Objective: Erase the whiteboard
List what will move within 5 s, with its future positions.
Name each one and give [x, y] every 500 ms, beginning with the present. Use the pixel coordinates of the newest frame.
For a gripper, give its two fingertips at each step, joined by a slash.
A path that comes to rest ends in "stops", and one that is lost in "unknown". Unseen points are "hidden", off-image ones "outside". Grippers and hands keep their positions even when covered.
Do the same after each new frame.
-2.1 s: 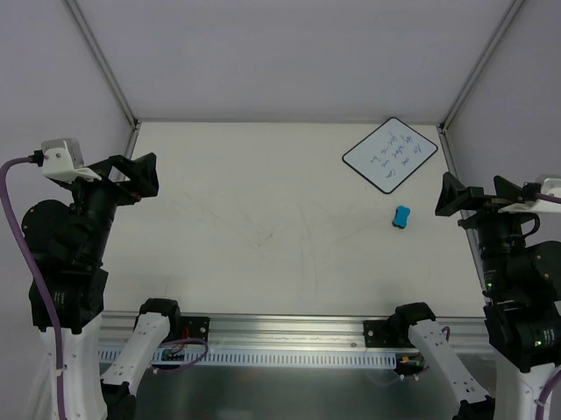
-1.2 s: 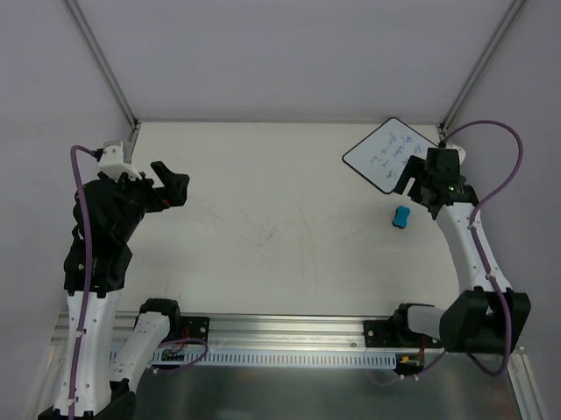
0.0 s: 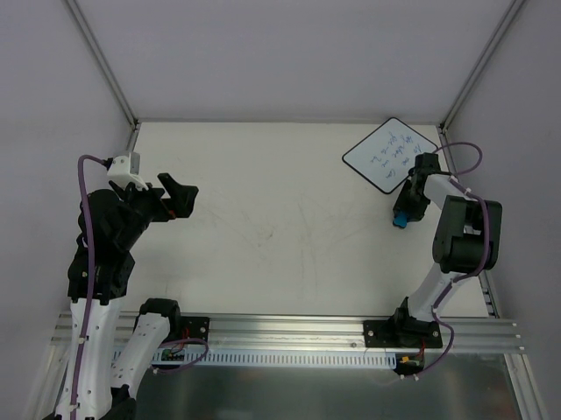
blue eraser: [401, 217] [343, 200] [269, 228] [265, 231] [264, 232] [264, 232] [264, 232] [264, 232] [264, 232] [263, 233] [260, 237]
small black-framed whiteboard: [390, 156] [390, 156] [390, 156] [390, 156] [390, 156] [390, 156] [390, 156] [389, 162] [374, 184] [331, 206] [317, 219]
robot's left gripper: [164, 188]/[196, 186] [167, 190]/[199, 189] [172, 197]/[202, 194] [181, 211]/[209, 203] [188, 217]/[214, 206] [191, 220]/[216, 209] [193, 222]/[217, 210] [193, 223]/[218, 210] [193, 222]/[218, 210] [196, 222]/[220, 211] [198, 223]/[222, 212]
robot's right gripper: [397, 216]/[406, 220] [340, 200]/[348, 200] [267, 229]/[274, 224] [258, 238]/[276, 227] [295, 193]/[321, 188] [385, 179]/[404, 191] [389, 187]/[400, 197] [387, 192]/[392, 197] [352, 213]/[358, 216] [317, 246]/[325, 247] [340, 263]/[349, 263]

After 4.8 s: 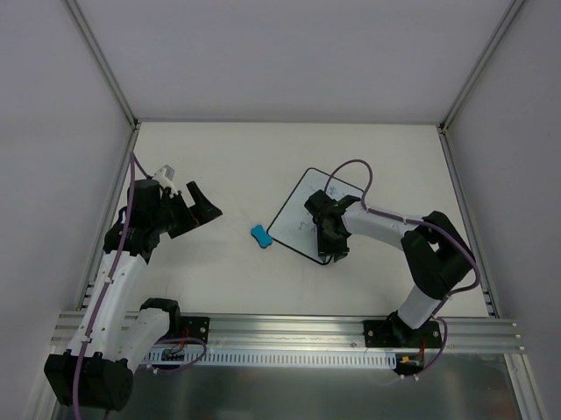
small black-framed whiteboard: [318, 216] [316, 221] [318, 223] [320, 224] [322, 226] [322, 227] [322, 227] [321, 227] [320, 227] [312, 227] [299, 229]
robot's left gripper: [196, 222]/[220, 211] [200, 224]/[225, 213] [212, 233]/[239, 225] [221, 234]/[249, 227] [235, 230]/[264, 226] [247, 235]/[267, 234] [251, 234]/[265, 234] stops
robot's right gripper: [326, 260]/[334, 260] [349, 243]/[359, 245] [348, 224]/[353, 226] [351, 227]/[355, 229] [353, 231]/[357, 232] [353, 231]/[357, 233] [352, 232]/[356, 234] [352, 232]/[356, 234] [350, 233]/[355, 234] [340, 233]/[345, 233] [327, 234]/[332, 233]

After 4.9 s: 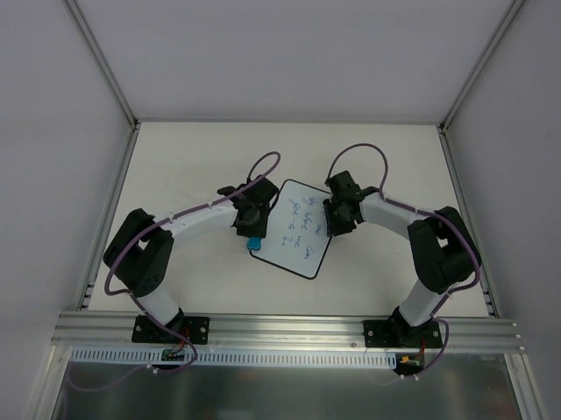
blue eraser: [254, 238] [263, 227] [272, 215] [277, 208] [279, 206] [283, 203] [290, 211] [292, 224] [282, 212] [293, 215] [290, 229]
small black-framed whiteboard: [300, 229] [298, 228] [296, 228] [295, 228] [295, 228] [293, 228] [297, 233] [305, 241] stops
robot's left gripper: [252, 235]/[260, 236] [255, 233]/[263, 235] [271, 210]/[279, 212] [276, 202]/[284, 205] [278, 201]/[285, 204] [283, 199]/[290, 202] [289, 206]/[296, 209] [294, 225]/[301, 228] [274, 208]/[282, 210] [290, 209]/[298, 212] [296, 223]/[303, 226]
robot's right gripper: [329, 234]/[333, 234] [333, 222]/[341, 222] [343, 201]/[350, 203] [340, 201]/[346, 203] [339, 201]/[342, 201] [339, 200]/[339, 200] [339, 200]/[339, 200] [336, 200]/[336, 200] stops

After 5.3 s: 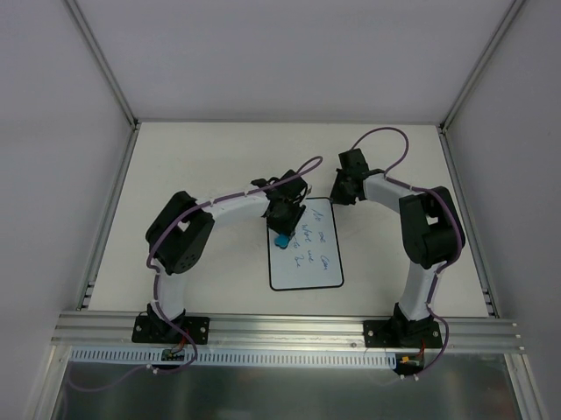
blue eraser: [284, 237] [286, 244] [293, 240] [287, 222] [287, 221] [282, 230] [277, 241] [279, 251] [263, 209] [263, 198] [272, 203]
small black-framed whiteboard: [303, 244] [304, 244] [301, 239] [294, 224] [294, 222] [290, 224] [287, 227] [286, 234] stops
robot's left gripper: [283, 235]/[290, 238] [293, 242]/[300, 247] [289, 236]/[296, 239] [286, 218]/[294, 220] [286, 218]/[293, 220] [281, 216]/[288, 218] [273, 234]/[281, 236] [278, 250]/[286, 253] [257, 209]/[265, 210] [260, 194]/[268, 196] [271, 199]/[278, 201]
robot's right gripper: [333, 201]/[333, 201] [333, 201]/[333, 201] [339, 206]/[344, 208] [334, 233]/[343, 235] [325, 232]/[330, 233] [324, 227]/[324, 227] [322, 225]/[322, 225] stops

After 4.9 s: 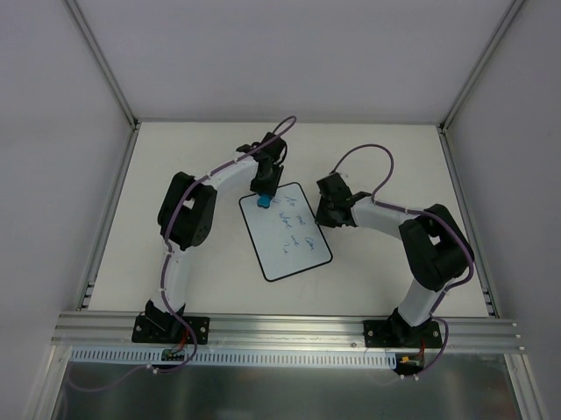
blue eraser: [266, 198] [288, 216] [264, 213] [282, 229] [286, 233] [273, 220] [264, 212] [260, 210] [259, 208] [252, 220] [252, 235]
robot's left gripper: [264, 196]/[272, 198] [290, 217]/[297, 220] [257, 209]/[265, 211] [278, 223]/[285, 225] [280, 231]/[287, 233] [266, 217]/[273, 219] [261, 209]/[269, 210] [257, 206]/[265, 207] [256, 206]/[264, 207] [250, 217]/[257, 218] [251, 234]/[258, 235]
robot's right gripper: [319, 222]/[319, 222] [320, 222]/[320, 222] [319, 221]/[319, 221] [319, 221]/[319, 221] [320, 221]/[320, 221] [325, 229]/[332, 231] [332, 250]/[339, 251] [328, 257]/[336, 258] [328, 263]/[330, 263] [340, 246]/[340, 246] [335, 220]/[337, 220]

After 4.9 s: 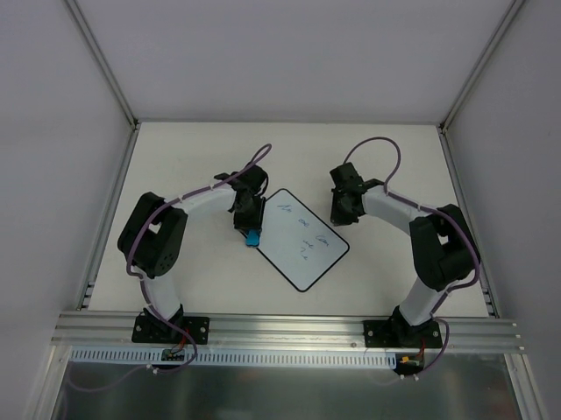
blue eraser: [252, 235] [252, 234] [254, 228] [262, 212] [268, 200] [288, 216] [277, 216] [284, 223] [294, 243] [291, 265] [291, 243]
small black-framed whiteboard: [293, 240] [293, 241] [291, 240] [288, 239] [287, 237] [285, 238] [283, 238] [282, 238] [282, 238] [282, 243] [282, 234]
robot's left gripper: [251, 233]/[259, 234] [252, 229]/[260, 230] [252, 226]/[260, 227] [266, 196]/[274, 197] [267, 197]/[274, 199] [295, 217]/[302, 220] [265, 209]/[272, 211] [285, 219]/[292, 222] [292, 238]/[299, 241] [288, 266]/[295, 271] [288, 239]/[295, 243]
robot's right gripper: [337, 223]/[337, 223] [344, 232]/[351, 234] [346, 242]/[348, 243] [344, 240]/[345, 240] [344, 240]/[344, 240] [343, 240]/[343, 240] [340, 239]/[340, 239] stops

